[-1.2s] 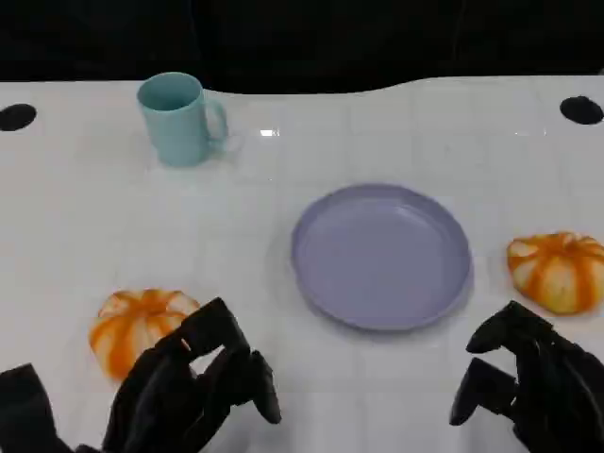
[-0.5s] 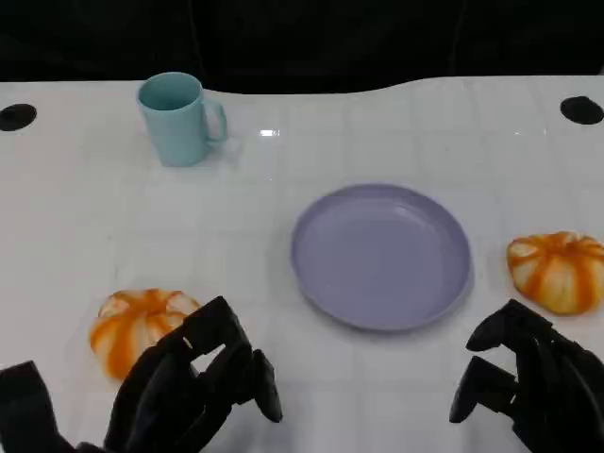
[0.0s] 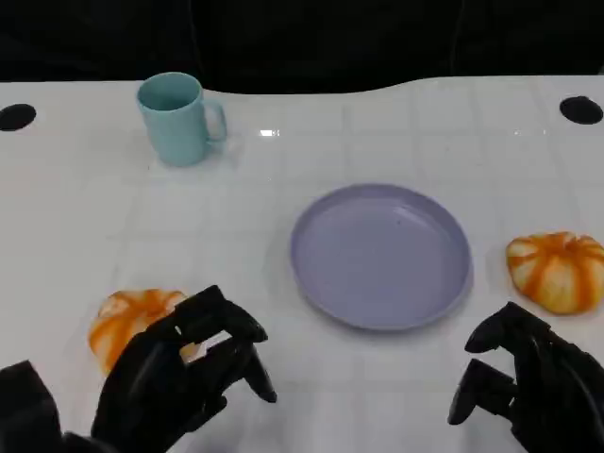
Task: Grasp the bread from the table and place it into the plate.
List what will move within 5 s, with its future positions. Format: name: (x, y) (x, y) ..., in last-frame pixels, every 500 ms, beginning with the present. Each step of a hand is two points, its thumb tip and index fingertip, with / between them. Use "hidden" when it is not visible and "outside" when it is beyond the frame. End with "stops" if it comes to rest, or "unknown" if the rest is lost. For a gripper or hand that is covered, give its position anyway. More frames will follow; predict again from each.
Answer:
orange striped bread: (146, 334) (146, 334) (146, 334) (146, 334) (146, 334) (151, 331) (155, 327) (160, 324) (179, 295) (209, 267) (253, 225)
left robot hand: (273, 399)/(264, 337) (253, 365)/(271, 280) (204, 382)/(236, 273) (170, 363)/(207, 244) (154, 360)/(196, 260) (156, 359)/(196, 273) (158, 358)/(196, 286) (160, 358)/(195, 299) (179, 331)/(210, 281) (208, 298)/(234, 254) (252, 260)/(277, 212)

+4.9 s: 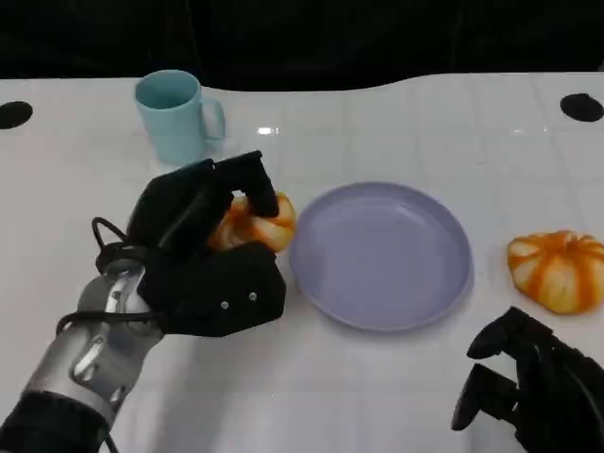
orange striped bread: (246, 228) (282, 210) (341, 207) (365, 220) (379, 235) (384, 248) (389, 261) (394, 275) stops
left robot hand: (243, 263)/(270, 215) (284, 246)/(308, 199) (340, 243)/(367, 198) (359, 254)/(392, 211) (368, 264)/(409, 224) (369, 260)/(404, 201) (371, 255)/(399, 178) (372, 251)/(394, 155) (318, 255)/(355, 177) (315, 310)/(305, 251) (289, 379)/(268, 325)
right robot hand: (455, 428)/(470, 356) (455, 427)/(470, 354) (453, 427)/(468, 355) (450, 434)/(465, 360) (445, 437)/(460, 363) stops

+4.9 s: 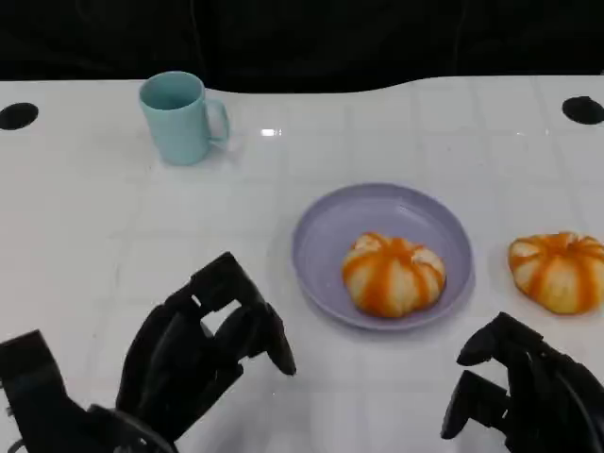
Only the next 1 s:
left robot hand: (292, 372)/(271, 318) (280, 410)/(257, 352) (273, 420)/(247, 366)

